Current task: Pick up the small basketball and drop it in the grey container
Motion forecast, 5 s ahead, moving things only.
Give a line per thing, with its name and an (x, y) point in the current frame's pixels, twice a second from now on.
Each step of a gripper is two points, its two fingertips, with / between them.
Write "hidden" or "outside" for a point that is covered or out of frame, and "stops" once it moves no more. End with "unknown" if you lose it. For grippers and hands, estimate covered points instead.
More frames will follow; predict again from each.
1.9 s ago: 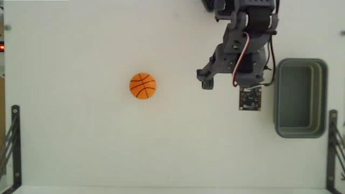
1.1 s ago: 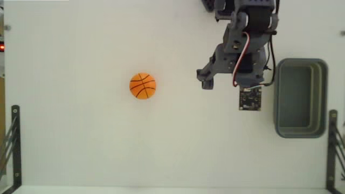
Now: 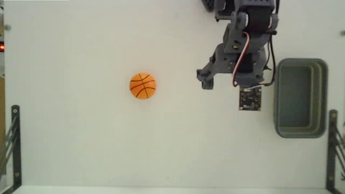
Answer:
gripper: (234, 80)/(233, 35) (234, 80)/(233, 35) (234, 80)/(233, 35) (234, 80)/(233, 35) (234, 80)/(233, 35) (234, 80)/(233, 35) (234, 80)/(233, 35) (234, 80)/(233, 35) (230, 80)/(231, 35) (213, 77)/(223, 34) (196, 71)/(215, 32)

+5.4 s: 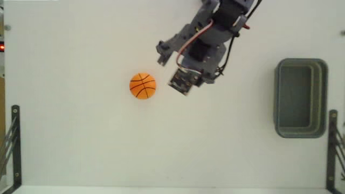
gripper: (187, 66)/(211, 30) (179, 61)/(207, 28) (172, 55)/(203, 25) (171, 54)/(203, 25) (171, 54)/(203, 25) (171, 54)/(203, 25) (172, 55)/(203, 26) (173, 57)/(204, 26) (173, 57)/(204, 26) (167, 65)/(198, 34) (159, 73)/(191, 42)

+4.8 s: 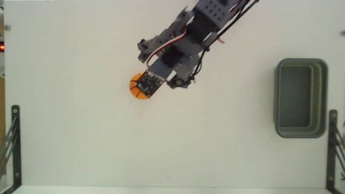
gripper: (162, 70)/(194, 38) (155, 79)/(187, 47) (149, 86)/(180, 54) (144, 91)/(176, 59) stops

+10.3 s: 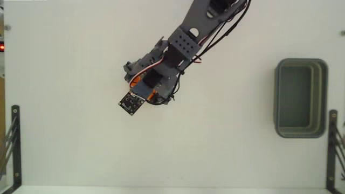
gripper: (145, 91)/(170, 66) (145, 91)/(168, 68) (145, 91)/(167, 69) (145, 92)/(166, 70) (145, 92)/(165, 71) (145, 92)/(164, 72) (145, 92)/(164, 72) (145, 92)/(164, 72) (145, 92)/(164, 72) (146, 90)/(166, 70) (146, 90)/(166, 70)

